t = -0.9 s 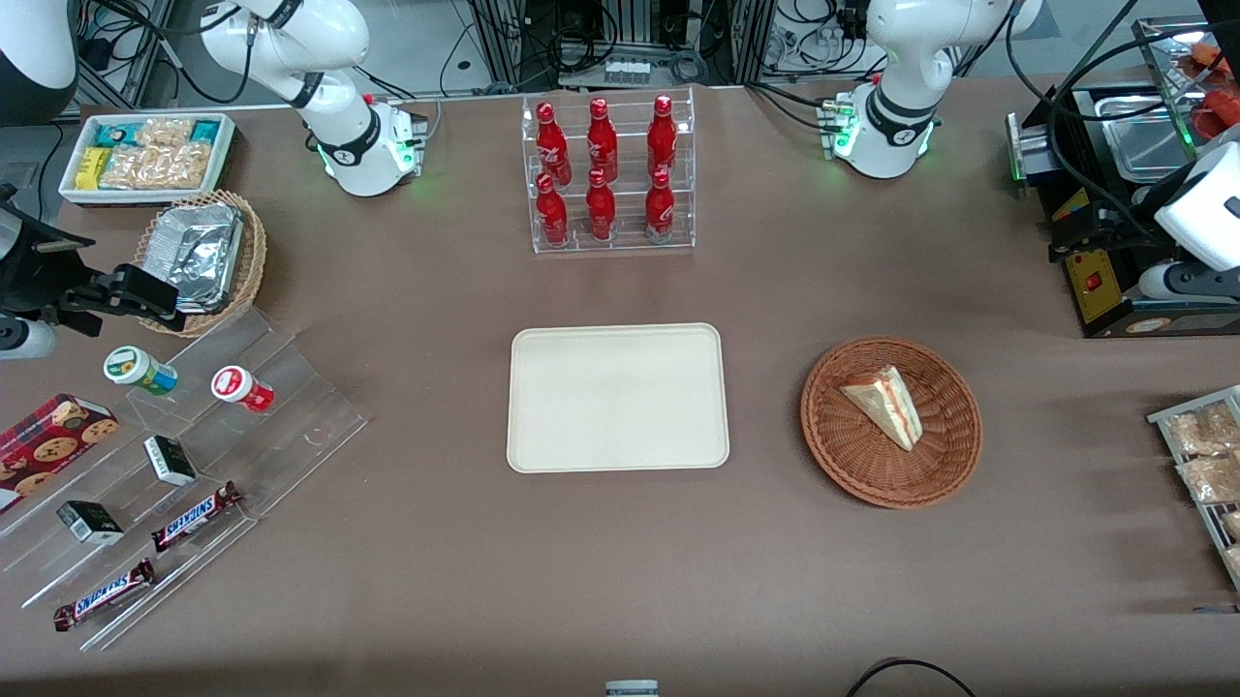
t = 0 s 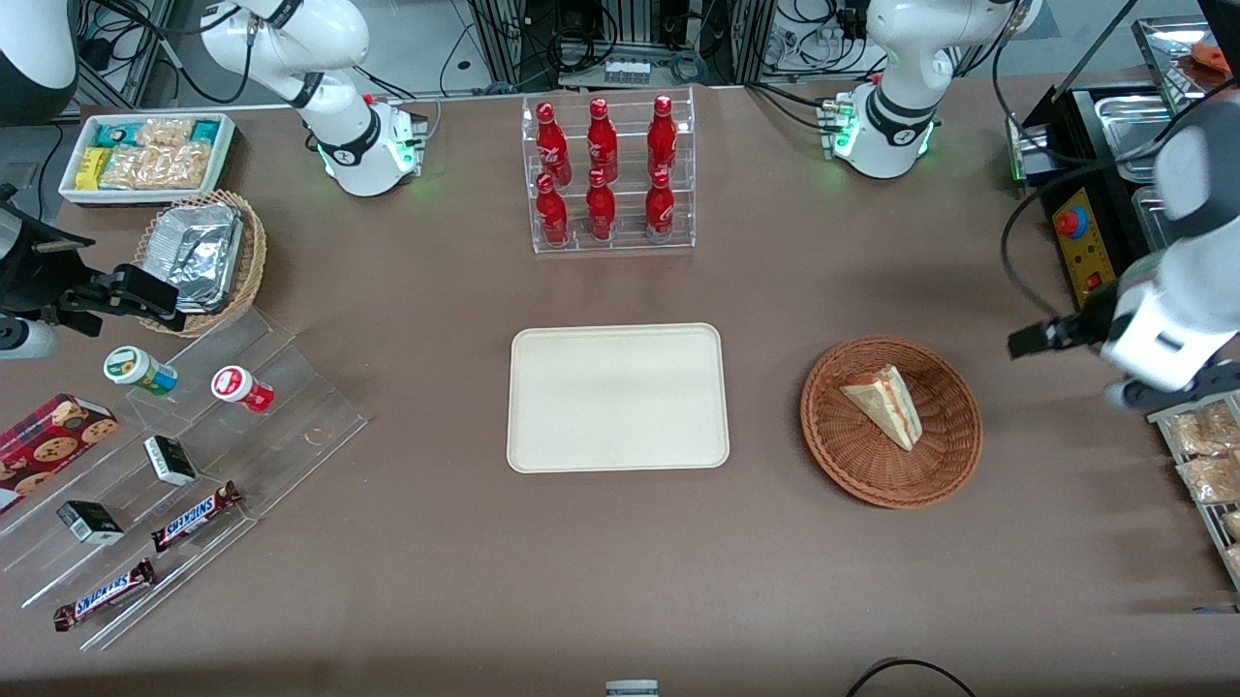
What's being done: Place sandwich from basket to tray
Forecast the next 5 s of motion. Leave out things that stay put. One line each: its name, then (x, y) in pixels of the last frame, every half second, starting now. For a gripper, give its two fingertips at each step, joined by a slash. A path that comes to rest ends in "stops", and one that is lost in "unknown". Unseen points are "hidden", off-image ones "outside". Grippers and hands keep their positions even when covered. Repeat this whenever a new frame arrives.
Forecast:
wrapped triangular sandwich: (885, 405) (885, 405) (885, 405) (883, 404) (848, 400) (814, 395) (779, 391) (675, 387) (628, 386) stops
right gripper: (1114, 401)/(1176, 385) (976, 417)/(1021, 390) (939, 420)/(981, 389) (920, 419)/(960, 387) (869, 411)/(905, 387) (819, 402)/(849, 387) (767, 393)/(792, 387) (662, 388)/(690, 386) (620, 389)/(656, 387) (628, 396)/(675, 391) (636, 403)/(694, 395)

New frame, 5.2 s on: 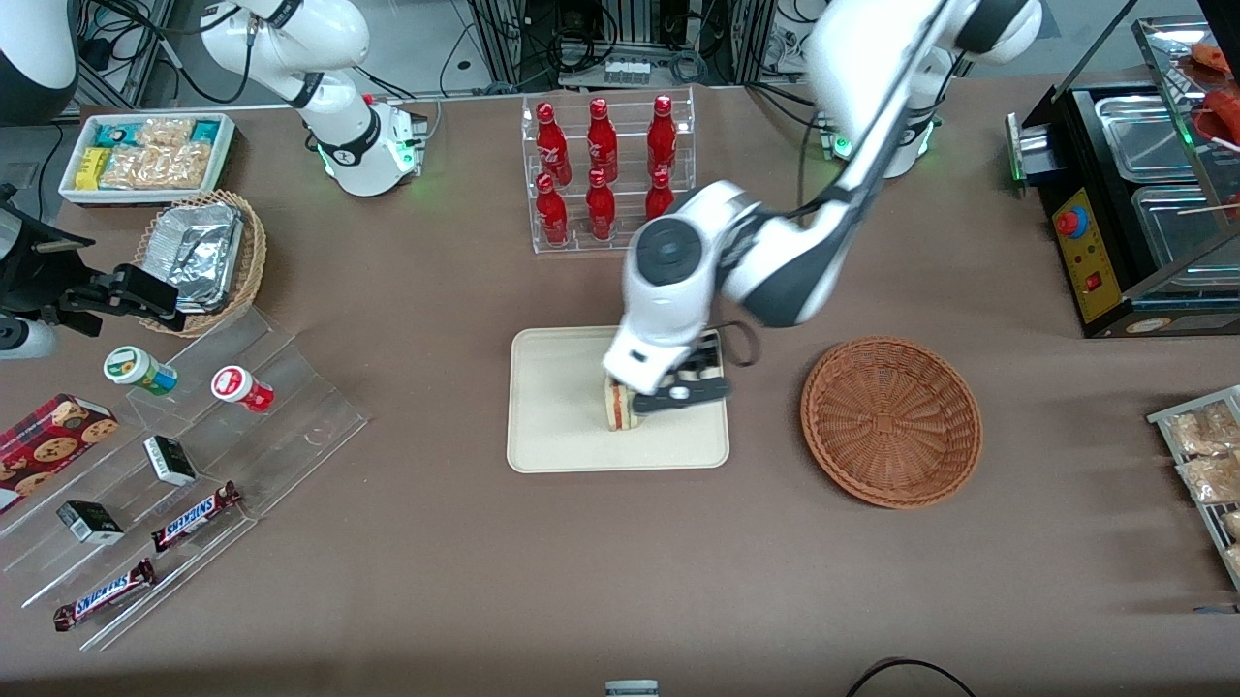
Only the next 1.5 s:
right gripper: (639, 407)/(703, 397) (804, 368)/(871, 361) (970, 330)/(1039, 324) (1097, 300)/(1168, 296)

